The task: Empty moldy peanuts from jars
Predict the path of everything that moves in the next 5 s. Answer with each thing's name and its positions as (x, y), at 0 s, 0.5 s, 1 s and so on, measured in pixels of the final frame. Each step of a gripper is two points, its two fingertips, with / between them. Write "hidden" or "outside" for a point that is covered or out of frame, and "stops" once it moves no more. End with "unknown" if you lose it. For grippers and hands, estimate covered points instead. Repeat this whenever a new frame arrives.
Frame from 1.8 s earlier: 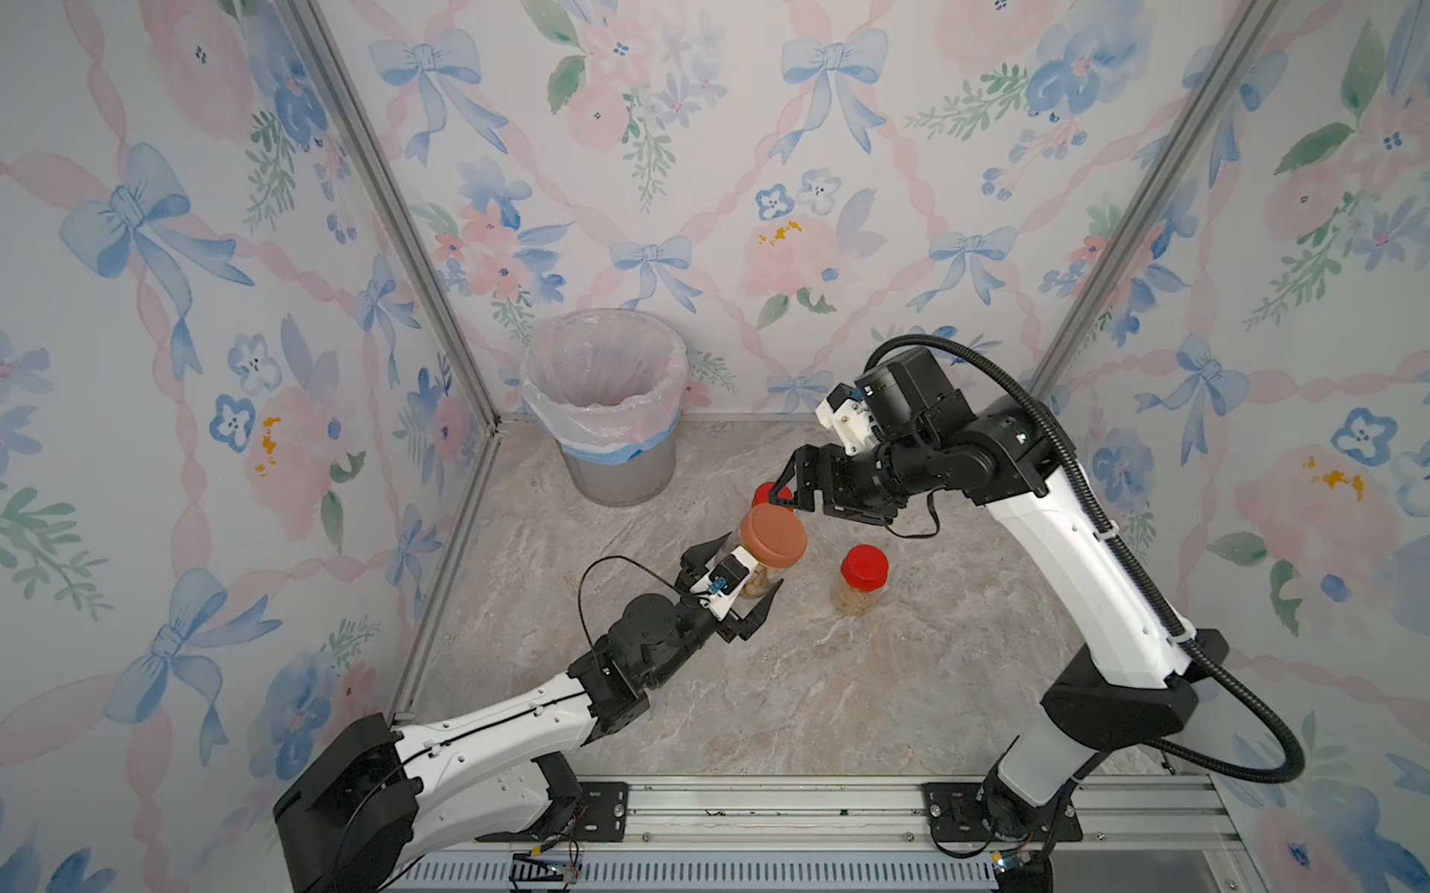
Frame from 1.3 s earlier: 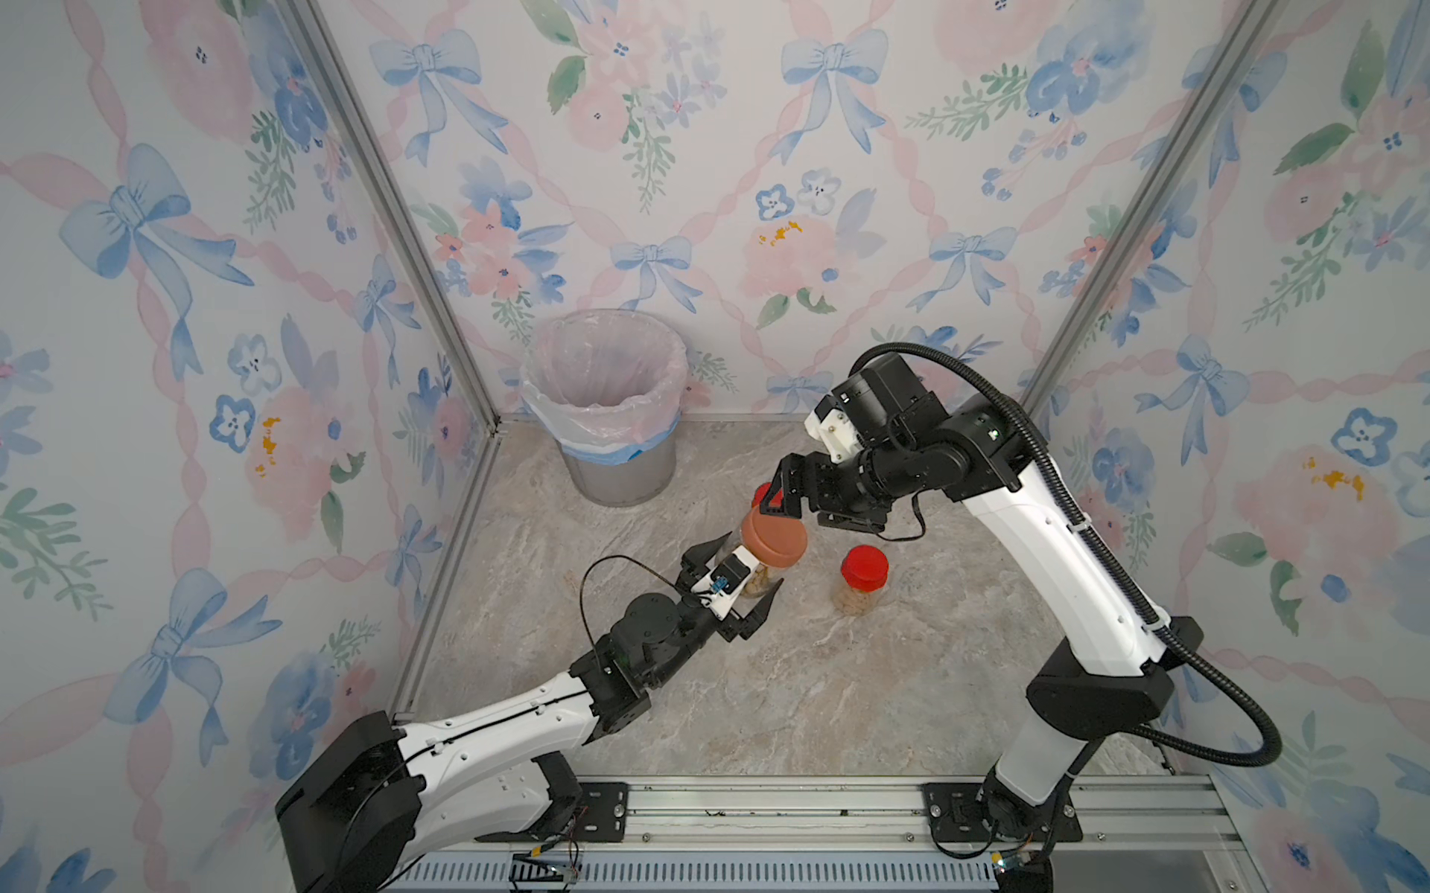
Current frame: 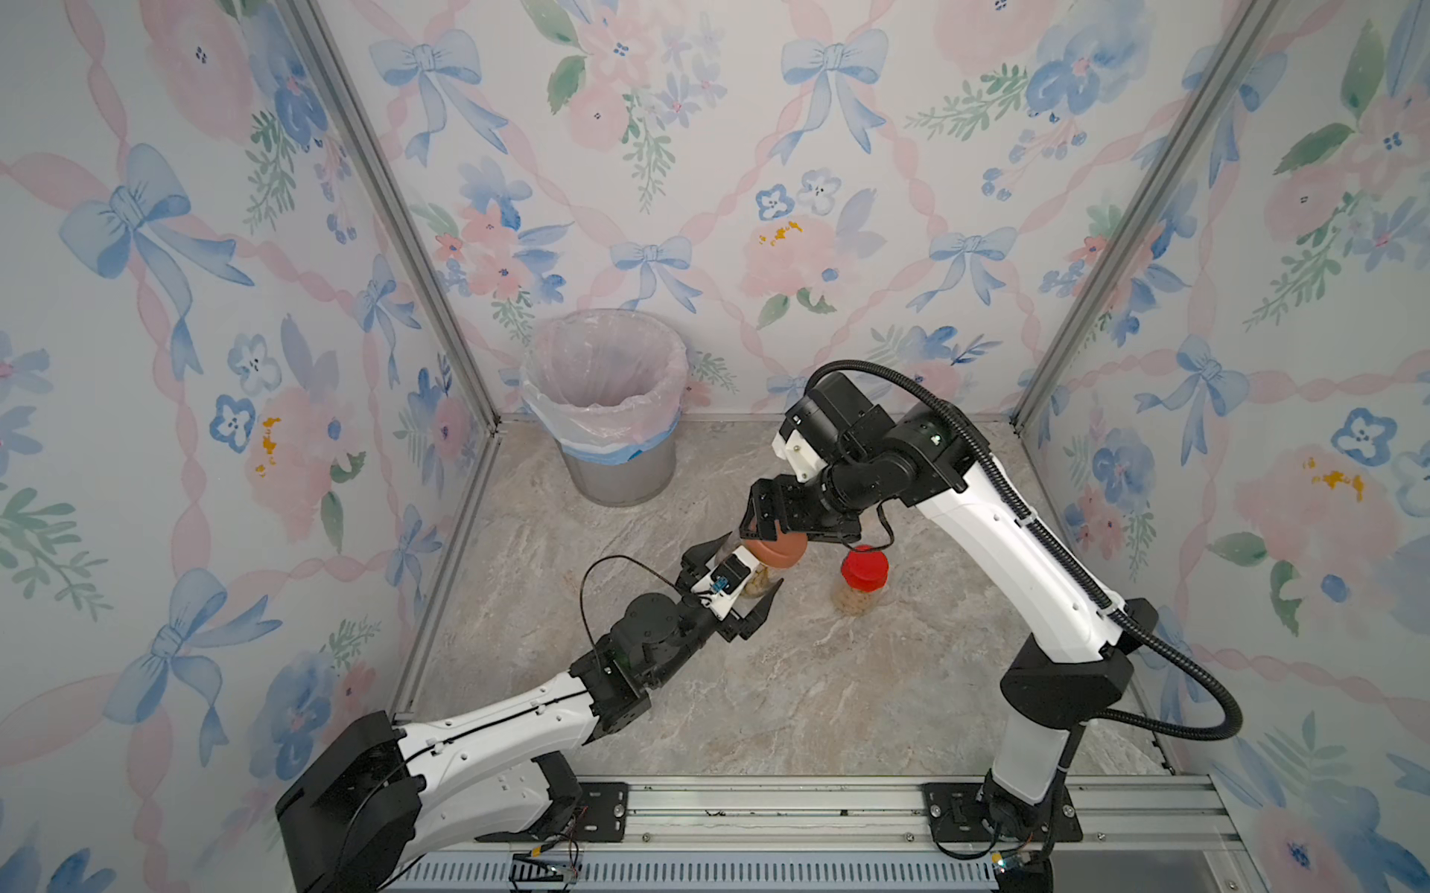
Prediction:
clear peanut jar: (760, 560) (762, 560) (763, 559) (761, 558) (760, 557) (759, 554) (756, 550) (751, 543) (745, 537) (744, 531) (729, 485)
brown jar lid: (773, 538) (777, 538) (778, 536) (778, 533) (783, 530) (829, 526) (921, 526) (954, 557) (968, 579) (968, 588) (968, 592)
robot's left gripper: (735, 536)/(779, 578) (740, 539)/(782, 584) (739, 539)/(782, 583) (737, 534)/(781, 578) (738, 534)/(781, 579) (735, 532)/(780, 577) (731, 529)/(776, 573) (723, 524)/(770, 566) (717, 521)/(764, 561) (716, 515)/(764, 554) (719, 501)/(767, 539)
robot's right gripper: (744, 533)/(799, 535) (753, 541)/(801, 527) (754, 541)/(794, 525) (752, 539)/(790, 519) (759, 537)/(797, 517) (788, 525)/(828, 511) (916, 518)/(965, 530) (942, 555)/(990, 573) (944, 573)/(991, 593) (943, 578)/(993, 599) (946, 580)/(999, 604)

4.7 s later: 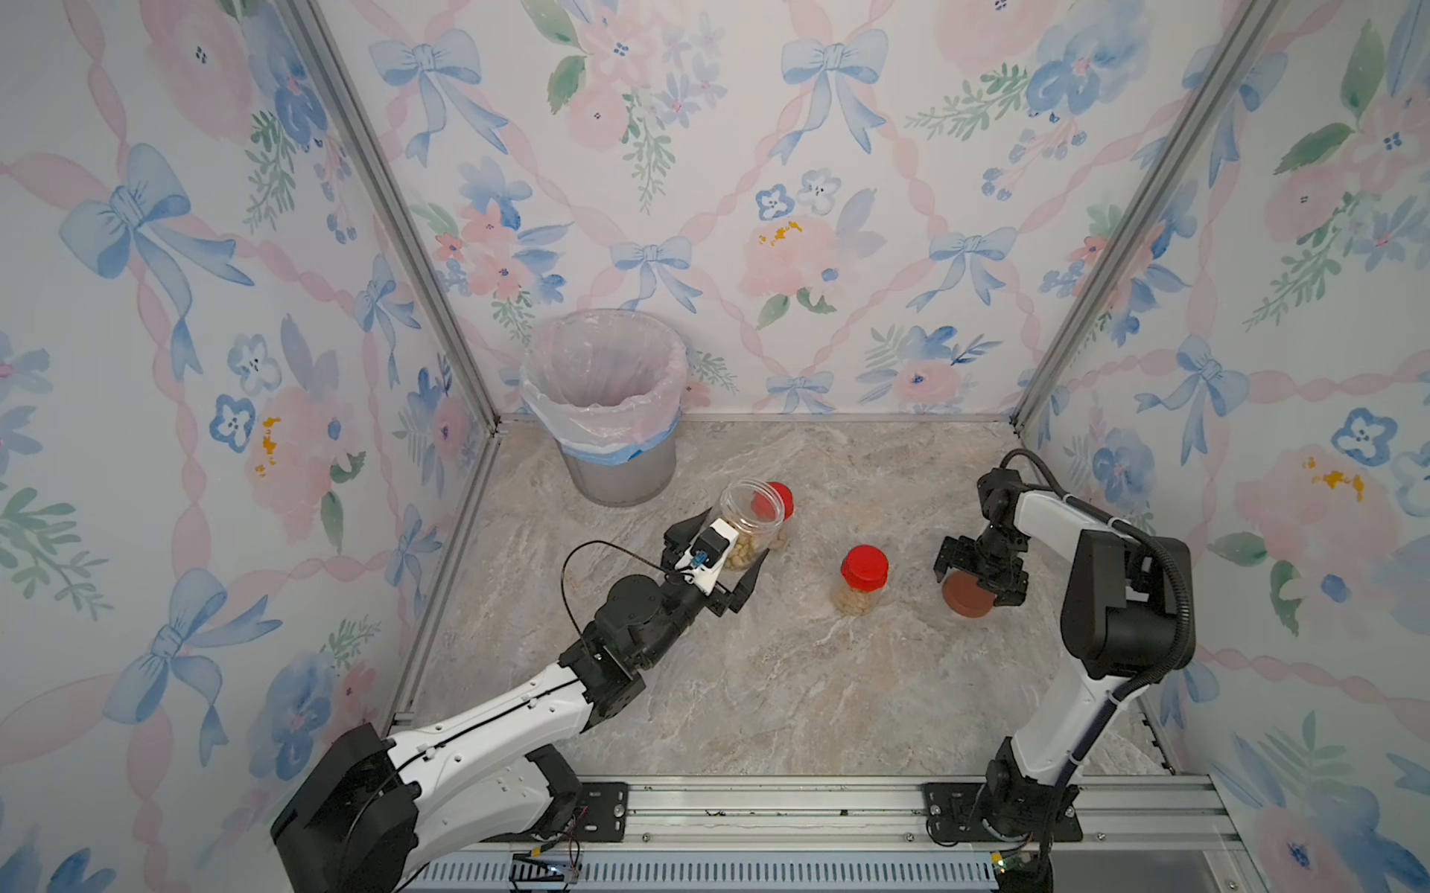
clear peanut jar: (744, 529) (720, 456) (695, 383) (666, 365) (635, 362) (605, 358) (603, 364) (605, 357) (623, 337) (637, 326) (639, 319)
robot's left gripper: (717, 511)/(764, 549) (716, 485)/(766, 522) (659, 371)/(713, 403) (582, 314)/(632, 347) (556, 314)/(592, 356) (551, 331)/(573, 376) (556, 336)/(571, 382) (560, 330)/(575, 376) (583, 316)/(610, 357) (598, 314)/(650, 327) (616, 338)/(665, 323)
robot's right gripper: (941, 581)/(995, 604) (953, 566)/(1008, 591) (969, 547)/(1026, 576) (964, 552)/(1021, 579) (955, 556)/(1011, 581) (933, 557)/(986, 578) (909, 556)/(960, 570) (903, 556)/(954, 570) (896, 559)/(948, 572) (888, 567)/(941, 577) (874, 582)/(933, 588)

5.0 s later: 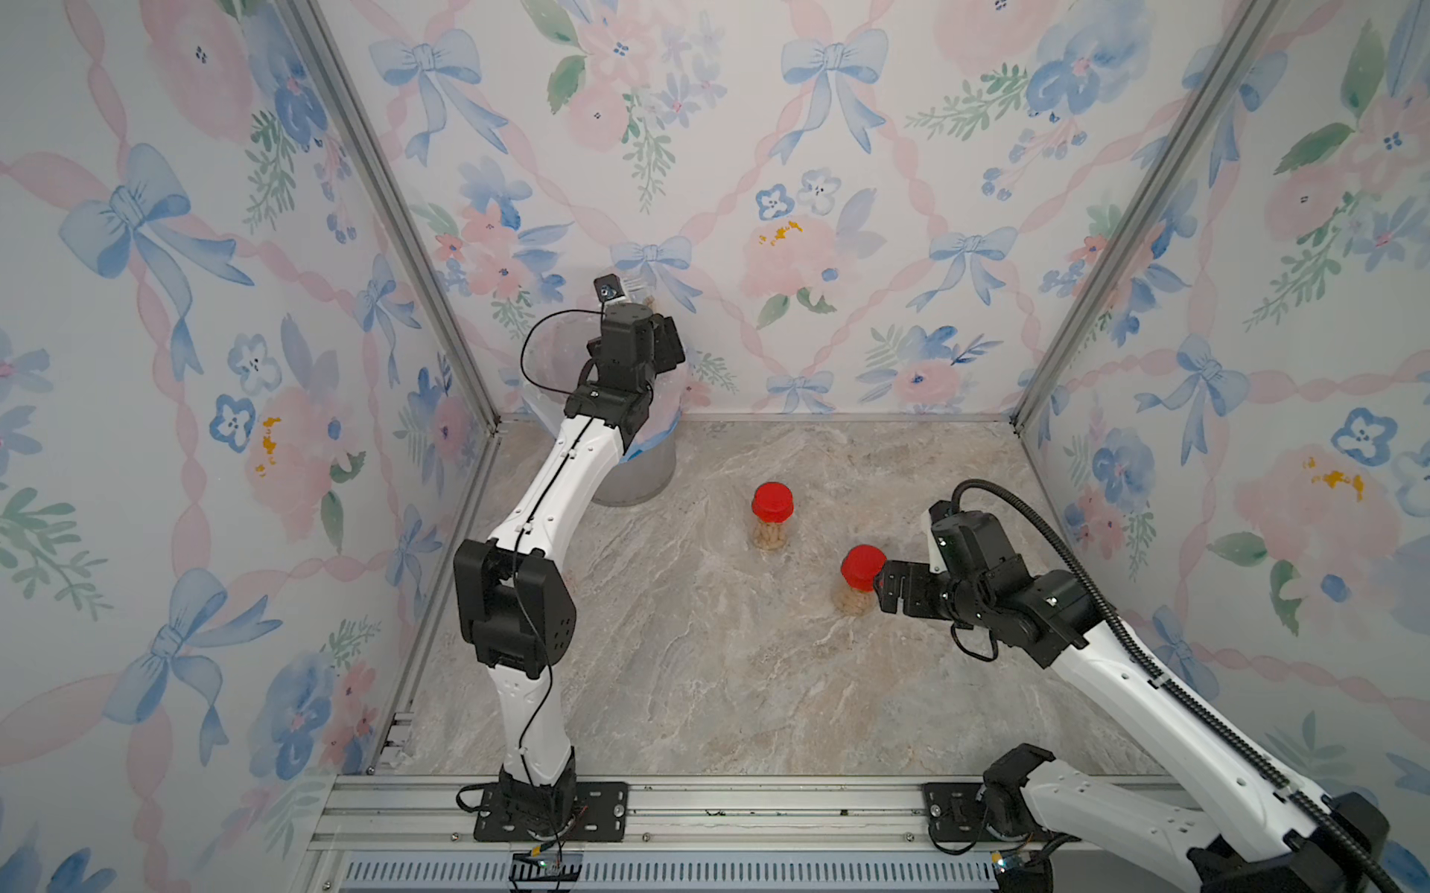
clear peanut jar: (639, 319) (629, 310) (619, 301) (629, 305) (630, 313) (590, 286) (581, 250) (579, 289) (585, 309) (593, 323) (593, 331)
robot's left gripper: (616, 338)/(665, 323) (609, 355)/(644, 323) (632, 308)/(647, 272) (661, 315)/(662, 282) (659, 324)/(663, 290) (610, 309)/(628, 269) (571, 275)/(616, 251) (560, 289)/(615, 287) (543, 286)/(599, 300) (569, 300)/(616, 330) (558, 302)/(603, 334)
robot's right gripper: (874, 582)/(933, 588) (851, 583)/(913, 585) (830, 575)/(893, 574) (844, 573)/(909, 575) (846, 578)/(911, 580) (839, 581)/(903, 581) (783, 541)/(842, 537) (710, 413)/(757, 416) (687, 371)/(727, 379) (676, 375)/(712, 385) (662, 363)/(697, 374)

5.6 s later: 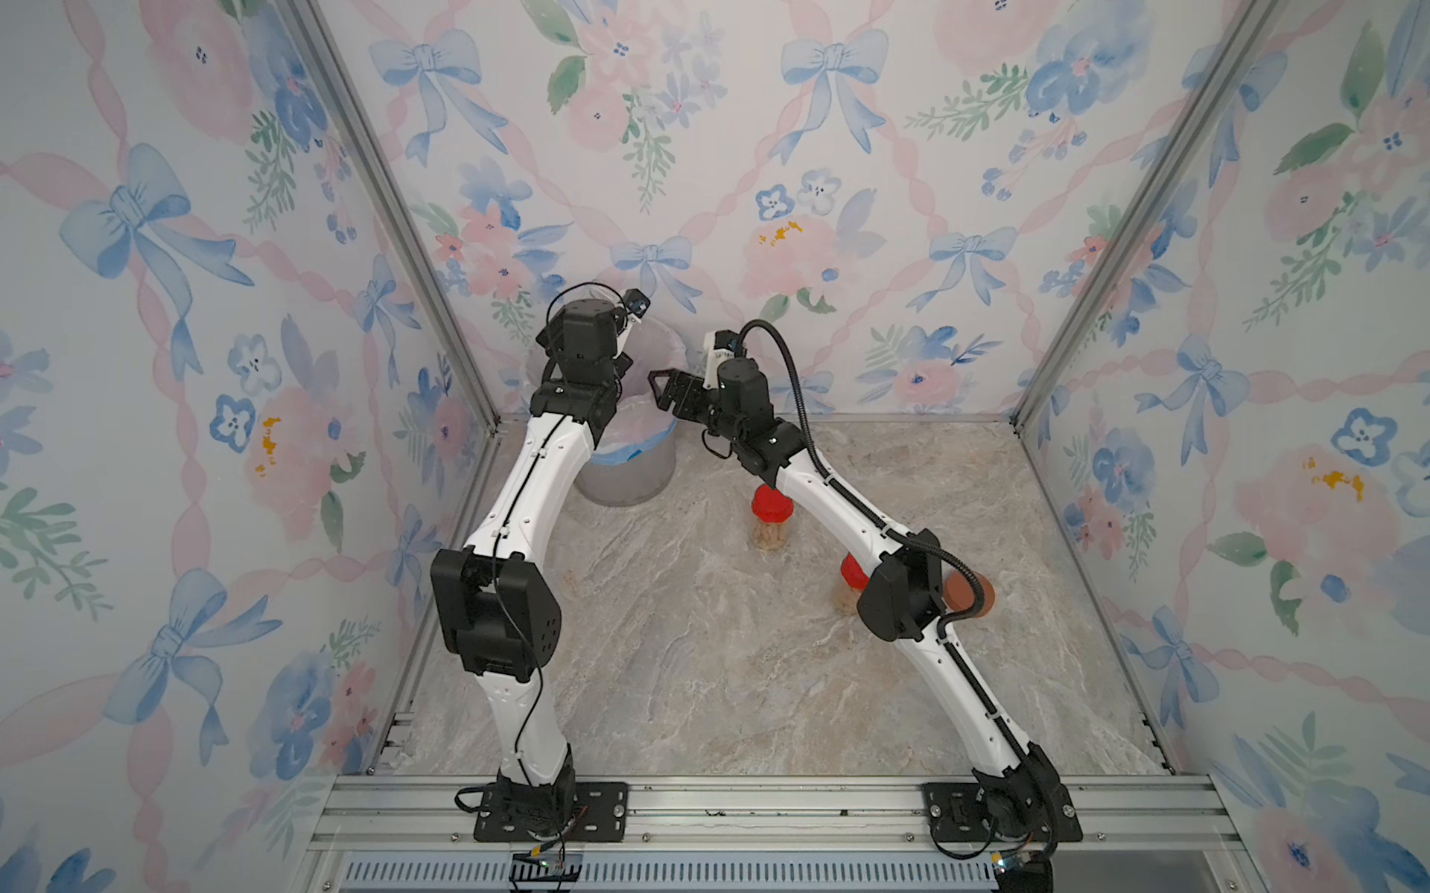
clear peanut jar: hidden hidden hidden hidden hidden hidden (591, 427) (592, 444) (589, 454) (588, 460) (588, 472)
gray bin with plastic liner: (605, 406) (605, 406) (605, 406) (605, 408) (602, 417) (599, 433) (596, 447) (594, 460) (592, 471) (590, 480) (590, 489)
robot's left gripper: (559, 317)/(601, 351) (561, 326)/(601, 361) (558, 329)/(598, 363) (566, 349)/(606, 379) (568, 372)/(607, 403) (566, 394)/(604, 428) (553, 402)/(595, 436) (552, 422)/(593, 457) (550, 442)/(593, 475) (549, 445)/(593, 479) (551, 456)/(596, 489)
robot's right gripper: (649, 374)/(683, 384) (638, 382)/(671, 391) (633, 396)/(666, 405) (633, 398)/(666, 406) (636, 405)/(673, 412) (642, 403)/(682, 411) (660, 388)/(700, 397) (677, 389)/(715, 400) (681, 390)/(719, 401) (687, 387)/(725, 399) (693, 388)/(730, 400)

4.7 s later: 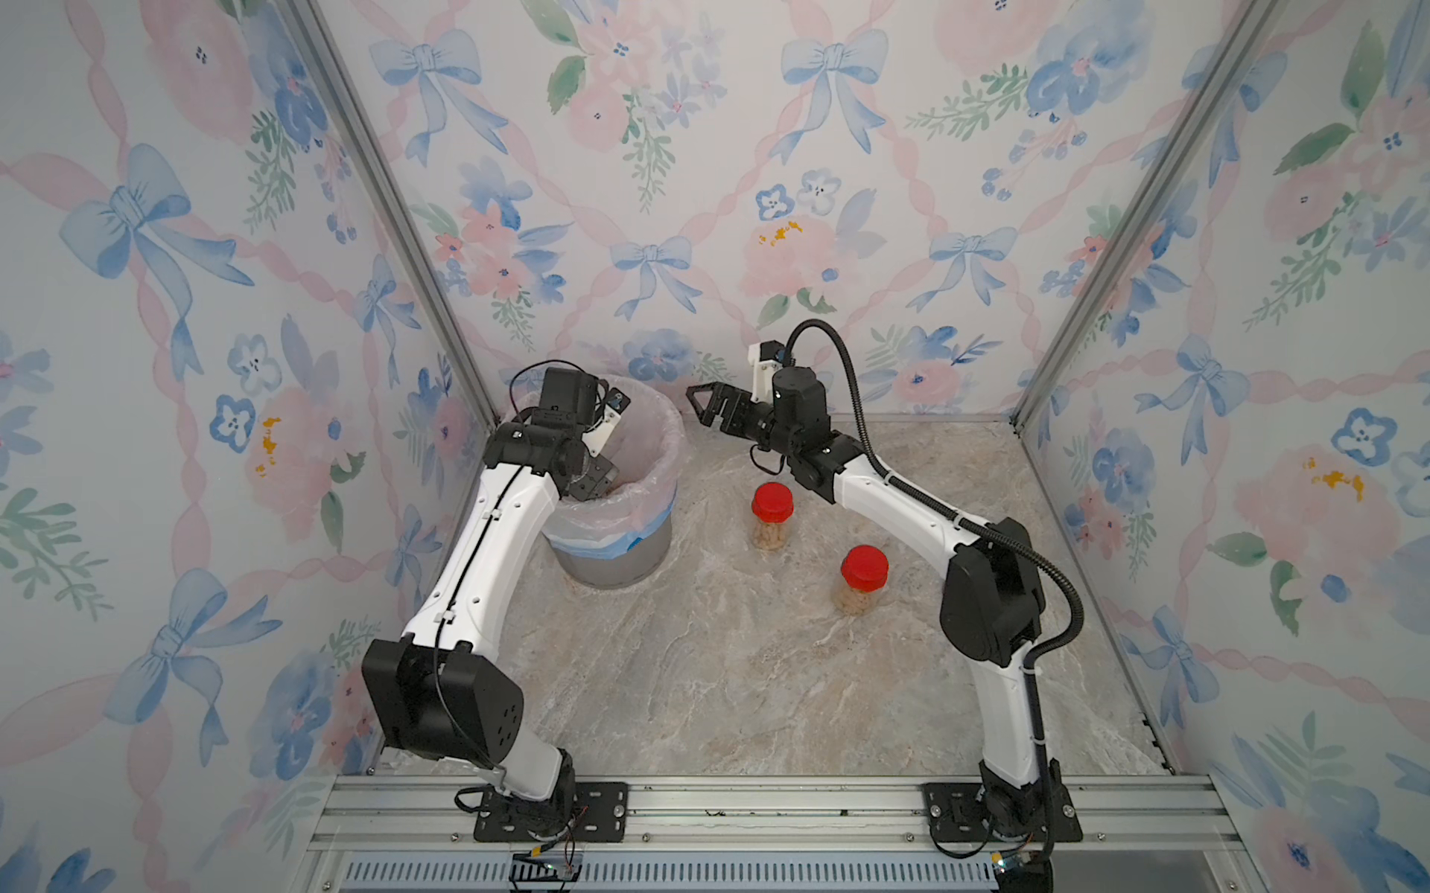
clear peanut jar: (588, 462) (588, 478) (595, 475) hidden hidden hidden hidden hidden hidden (588, 442) (594, 420)
gray bin with plastic liner: (590, 482) (590, 493) (591, 505) (592, 511) stops
robot's left gripper: (549, 446)/(594, 480) (554, 463)/(599, 497) (552, 476)/(596, 512) (565, 466)/(604, 505) (527, 456)/(561, 499) (532, 450)/(556, 497) (558, 469)/(584, 517) (564, 462)/(596, 509) (532, 439)/(583, 472) (554, 444)/(613, 460) (563, 450)/(625, 452)
robot's right gripper: (690, 389)/(728, 401) (694, 389)/(732, 401) (701, 399)/(739, 411) (724, 390)/(756, 405) (727, 395)/(755, 410) stops

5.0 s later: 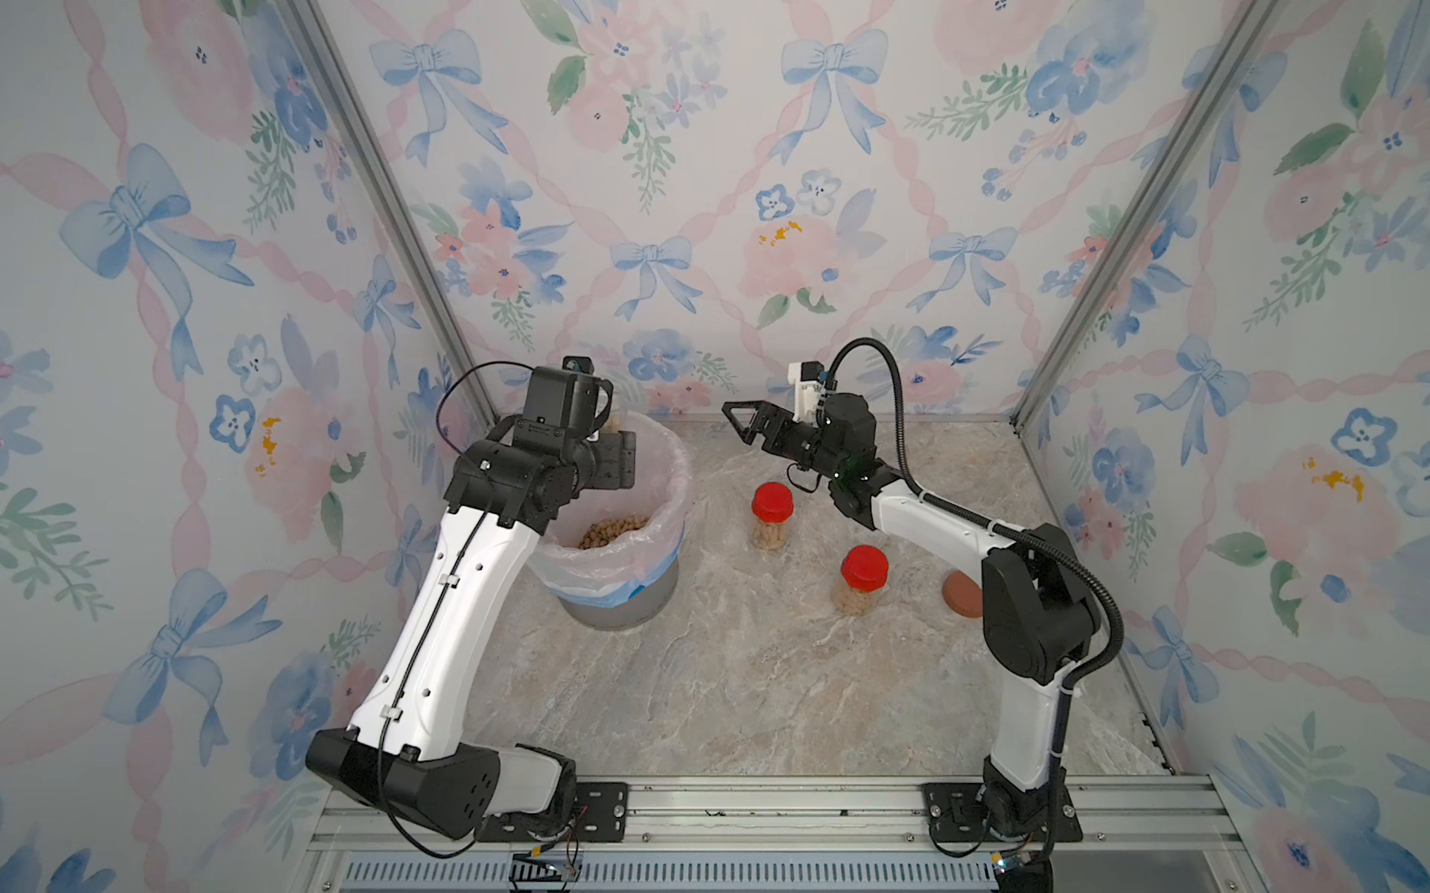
clear peanut jar: (594, 420) (581, 386) (594, 402) (610, 428) (605, 432) (601, 432) (636, 452) (635, 452) (619, 446) (610, 441) (592, 440)
robot's left gripper: (563, 450)/(625, 452) (564, 436)/(622, 413) (601, 453)/(642, 416) (629, 460)/(637, 409) (624, 448)/(599, 398) (616, 447)/(578, 405) (662, 470)/(630, 429) (647, 459)/(611, 426) (634, 448)/(595, 419) (629, 441)/(588, 415) (604, 442)/(565, 409)
robot's right gripper: (726, 405)/(753, 416) (724, 417)/(751, 428) (726, 415)/(754, 424) (723, 417)/(751, 426) (720, 419)/(749, 429) (698, 431)/(730, 440) (694, 434)/(727, 443) (689, 433)/(724, 442) (672, 452)/(708, 458) stops

